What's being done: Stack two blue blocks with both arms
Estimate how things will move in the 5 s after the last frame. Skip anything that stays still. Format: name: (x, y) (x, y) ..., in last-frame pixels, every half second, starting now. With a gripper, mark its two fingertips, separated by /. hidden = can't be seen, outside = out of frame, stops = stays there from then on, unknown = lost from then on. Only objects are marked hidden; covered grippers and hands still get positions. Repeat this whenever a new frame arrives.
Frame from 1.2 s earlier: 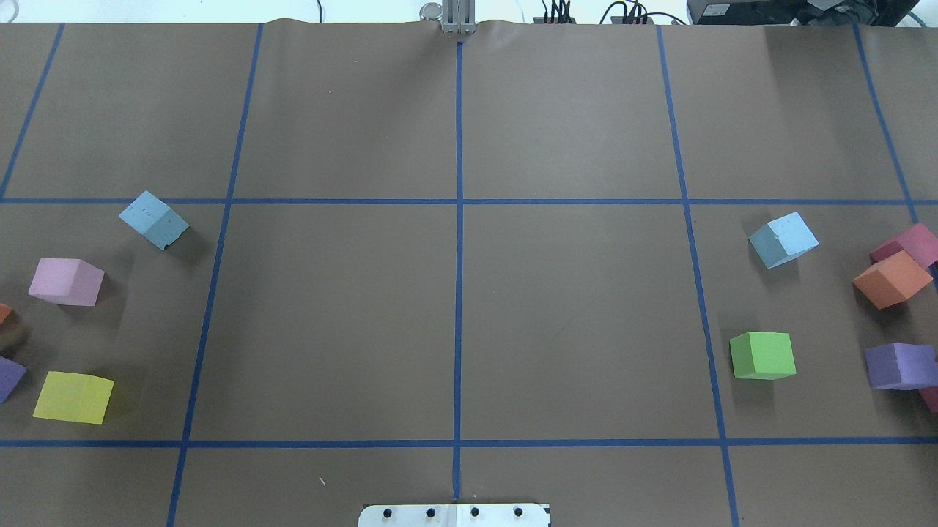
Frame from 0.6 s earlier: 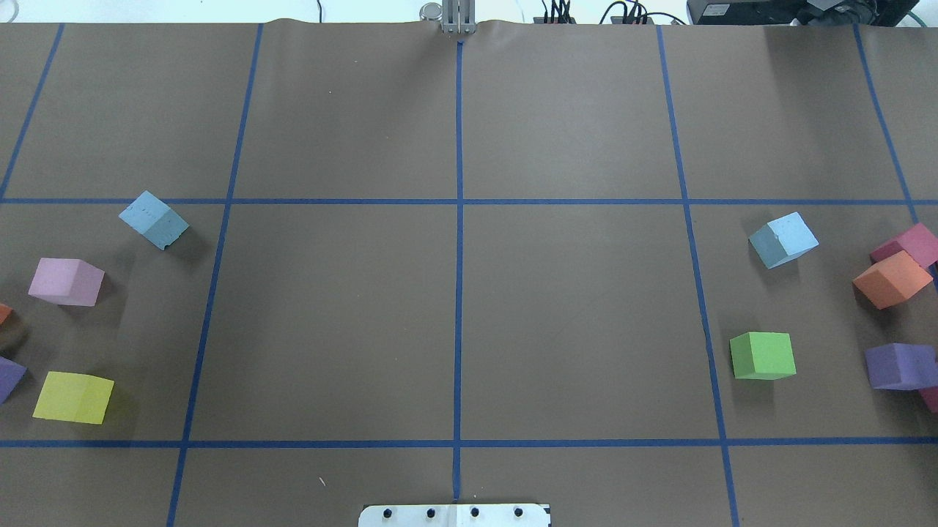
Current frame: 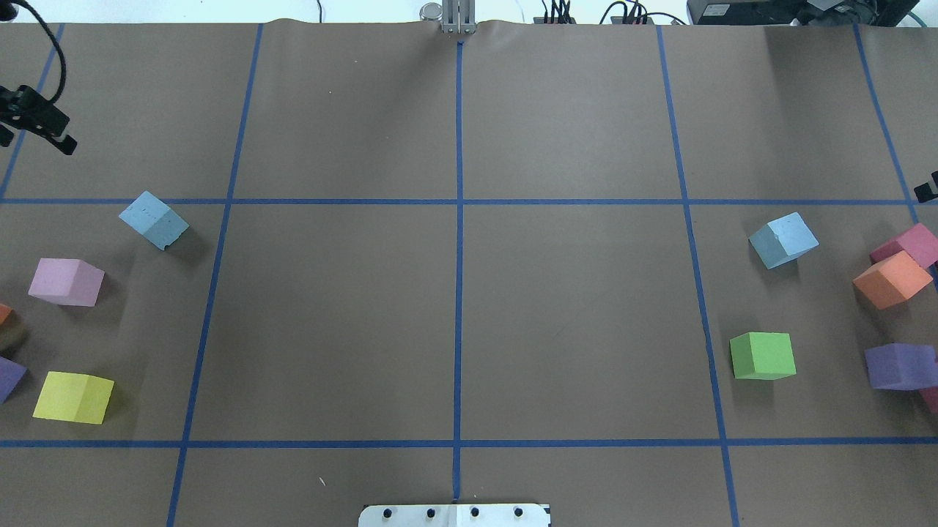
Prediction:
robot's left gripper: (14, 142)/(72, 150) (82, 143)/(132, 158) (108, 161)/(154, 184) (115, 176)/(158, 200) (119, 192)/(162, 215) (121, 199)/(164, 221) (126, 204)/(169, 226) (133, 209)/(175, 231) (137, 213)/(178, 234) (146, 220)/(180, 238) (150, 223)/(178, 238)
robot's right gripper: (917, 194)/outside (821, 191)/(874, 185) (790, 201)/(840, 193) (771, 210)/(821, 199) (770, 216)/(820, 204) (767, 222)/(817, 210) (764, 224)/(812, 212) (761, 227)/(810, 214) (760, 234)/(808, 220) (756, 240)/(800, 226) (750, 239)/(785, 226)

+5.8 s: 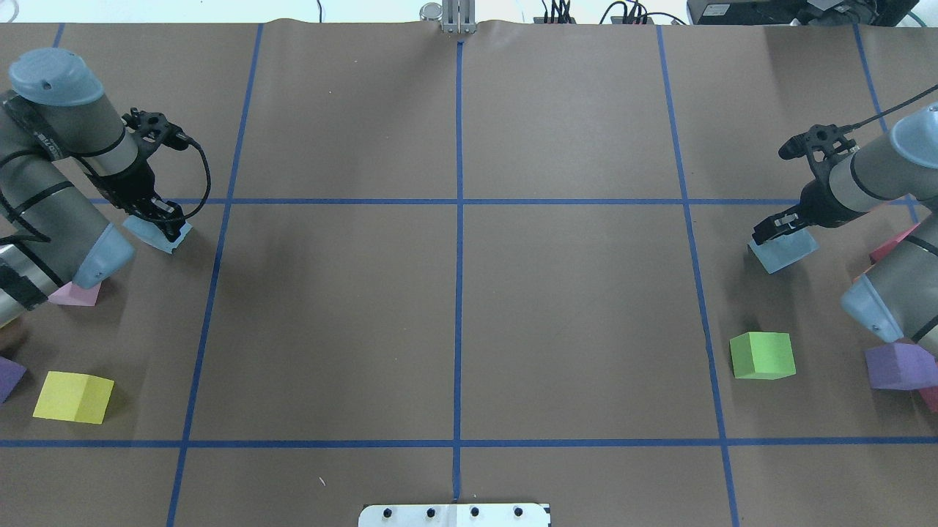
light blue block: (158, 225) (159, 224) (167, 215) (183, 193) (216, 173) (243, 164) (270, 173) (296, 180) (310, 184) (353, 209) (416, 226)
light blue block: (783, 244) (783, 244) (764, 234) (706, 213) (599, 227) (507, 240) (477, 250) (456, 261) stops
robot's left gripper: (150, 225)/(175, 238) (152, 225)/(178, 236) (158, 214)/(185, 224) (175, 195)/(205, 200) (208, 178)/(240, 176) (233, 172)/(266, 165) (268, 184)/(302, 174) (285, 188)/(319, 177) (300, 192)/(333, 181) (340, 214)/(373, 206) (400, 230)/(434, 224)
robot's right gripper: (757, 239)/(788, 228) (760, 240)/(790, 229) (741, 227)/(770, 217) (679, 204)/(713, 196) (573, 216)/(609, 214) (490, 224)/(527, 227) (459, 238)/(495, 241) (439, 246)/(477, 249) (431, 244)/(484, 245) (462, 215)/(516, 216) (499, 188)/(553, 188)

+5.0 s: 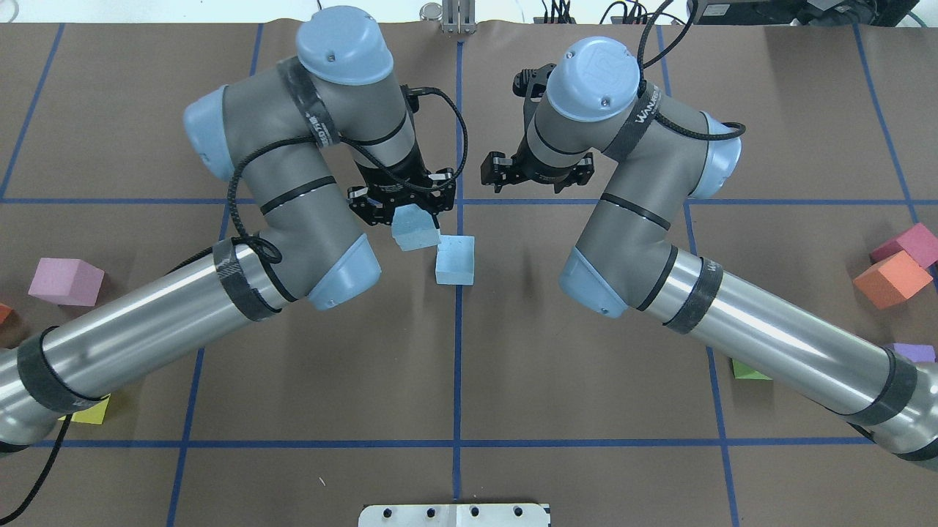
light blue block: (415, 225) (430, 236) (444, 247) (451, 248) (452, 243) stops
robot's left gripper: (397, 229)/(431, 223) (432, 249)/(466, 245) (437, 255)/(470, 251) (436, 251)/(469, 248) (435, 246)/(469, 243) (419, 238)/(475, 233) (388, 208)/(447, 202) (286, 159)/(346, 155) (106, 98)/(164, 106) outside outside
robot's right gripper: (497, 188)/(552, 188) (516, 183)/(570, 182) (523, 185)/(576, 184) (525, 186)/(577, 184) (528, 188)/(580, 186) (533, 183)/(585, 179) (566, 178)/(618, 174) (608, 186)/(662, 183) (730, 163)/(785, 163) (898, 160)/outside outside

